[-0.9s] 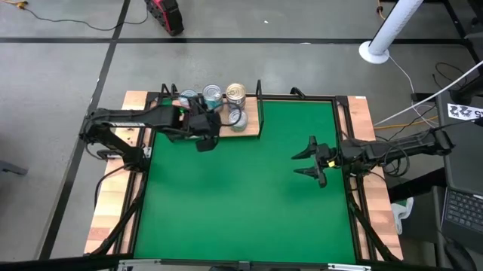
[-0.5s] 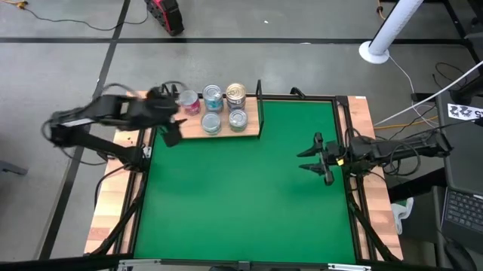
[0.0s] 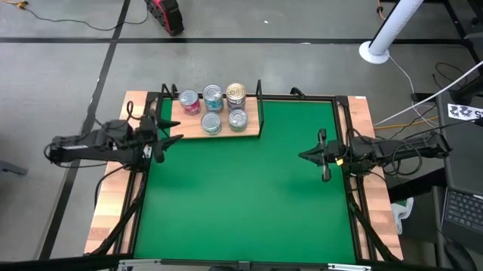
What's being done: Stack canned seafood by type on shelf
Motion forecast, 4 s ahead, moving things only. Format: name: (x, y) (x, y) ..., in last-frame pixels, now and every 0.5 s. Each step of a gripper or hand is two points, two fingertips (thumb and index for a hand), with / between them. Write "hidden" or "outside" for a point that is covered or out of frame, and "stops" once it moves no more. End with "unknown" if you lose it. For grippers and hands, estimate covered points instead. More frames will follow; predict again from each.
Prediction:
human hand: outside outside outside outside outside outside (451, 269)/(454, 260) (451, 263)/(457, 254) (451, 259)/(459, 251)
robot's left gripper: (181, 123)/(183, 135) (183, 130)/(186, 141) (189, 135)/(190, 146) (191, 141)/(191, 154) stops

